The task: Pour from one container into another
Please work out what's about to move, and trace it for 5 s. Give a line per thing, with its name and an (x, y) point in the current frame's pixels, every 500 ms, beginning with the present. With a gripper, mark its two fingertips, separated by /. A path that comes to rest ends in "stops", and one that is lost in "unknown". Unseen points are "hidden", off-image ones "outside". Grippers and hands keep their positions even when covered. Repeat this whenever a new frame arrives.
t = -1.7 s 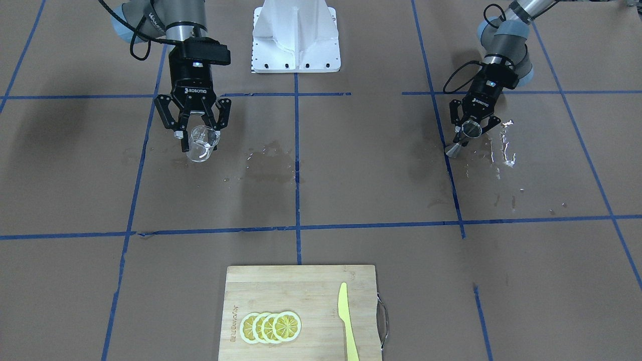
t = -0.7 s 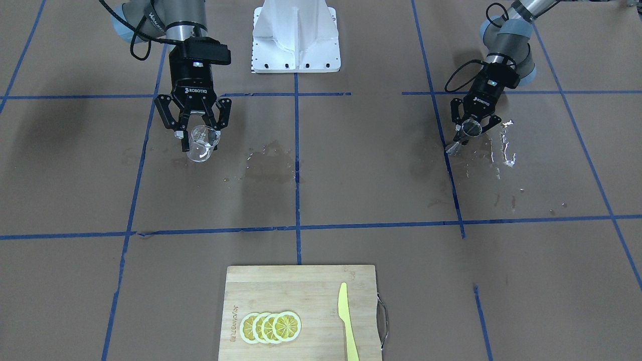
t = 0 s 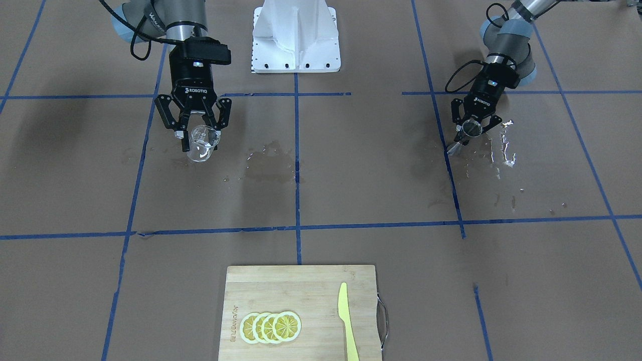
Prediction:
robot's left gripper: (463, 145)/(456, 142) (464, 146)/(457, 142) (471, 147)/(452, 138) (478, 145)/(447, 131) (488, 140)/(456, 125) (500, 131)/(465, 114) (538, 151)/(499, 133) (633, 180)/(583, 166) outside outside outside

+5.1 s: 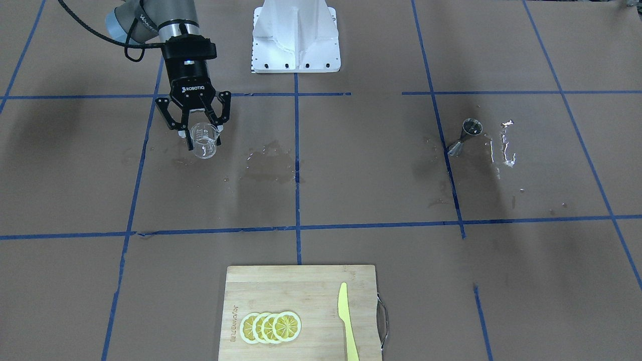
clear glass cup: (205, 140) (182, 147) (160, 155) (138, 162) (133, 161) (130, 160) stops
robot's right gripper: (215, 147)/(191, 150) (192, 148)/(168, 152) (171, 156)/(149, 161) (146, 169)/(125, 172) (143, 163)/(122, 165) (141, 164)/(121, 165) (139, 165)/(119, 167) (139, 165)/(120, 167) (147, 161)/(114, 164) (146, 157)/(109, 160) (135, 149)/(95, 153)

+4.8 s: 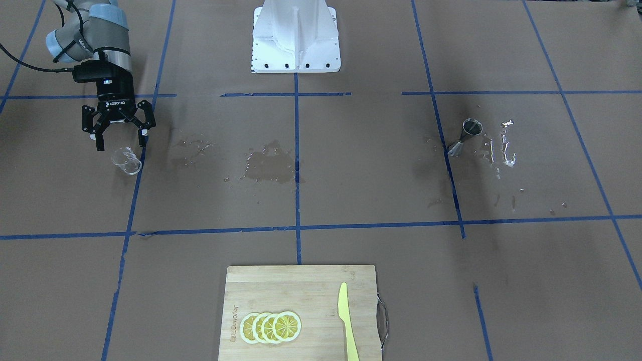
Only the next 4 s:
robot's right gripper: (140, 149)/(101, 153) (114, 164)/(72, 169) (31, 178)/outside outside outside outside outside stops

